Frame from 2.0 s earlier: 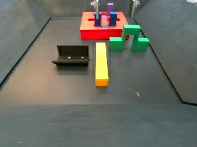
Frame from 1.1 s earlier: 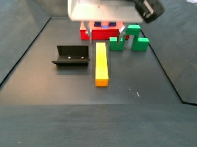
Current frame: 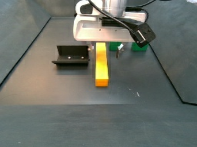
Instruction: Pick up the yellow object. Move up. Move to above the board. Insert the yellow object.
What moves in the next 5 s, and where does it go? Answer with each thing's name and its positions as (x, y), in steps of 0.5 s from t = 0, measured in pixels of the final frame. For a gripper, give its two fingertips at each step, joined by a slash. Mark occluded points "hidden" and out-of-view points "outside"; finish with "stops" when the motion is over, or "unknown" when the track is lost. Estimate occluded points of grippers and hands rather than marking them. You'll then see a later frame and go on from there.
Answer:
long yellow bar: (102, 64) (102, 64) (102, 64) (102, 64) (102, 64) (103, 64) (106, 64) (107, 65) (109, 64) (110, 41) hidden
gripper: (93, 57)/(115, 58) (92, 49)/(116, 51) (91, 54)/(114, 55) (93, 58)/(116, 59) (94, 60)/(116, 61) (100, 63)/(110, 63) (99, 62)/(109, 62) (100, 63)/(110, 63) (101, 62)/(111, 63) (100, 50)/(111, 51) (103, 3)/(117, 3)

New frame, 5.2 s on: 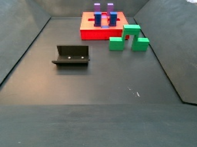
long yellow bar: hidden hidden hidden hidden hidden hidden (107, 4) (106, 5) (105, 6) (105, 9) (105, 12)
gripper: outside outside outside outside outside outside (102, 4)/(110, 4) (101, 5)/(109, 5) (100, 6)/(107, 6) (100, 9)/(107, 9) (101, 12)/(108, 12)

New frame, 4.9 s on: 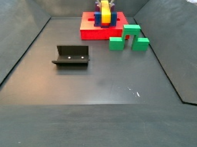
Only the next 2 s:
long yellow bar: (105, 12) (105, 15) (105, 17) stops
gripper: (101, 12)/(108, 12) (100, 15)/(107, 15) (100, 18)/(107, 17) (100, 17)/(107, 17) (100, 19)/(107, 19)

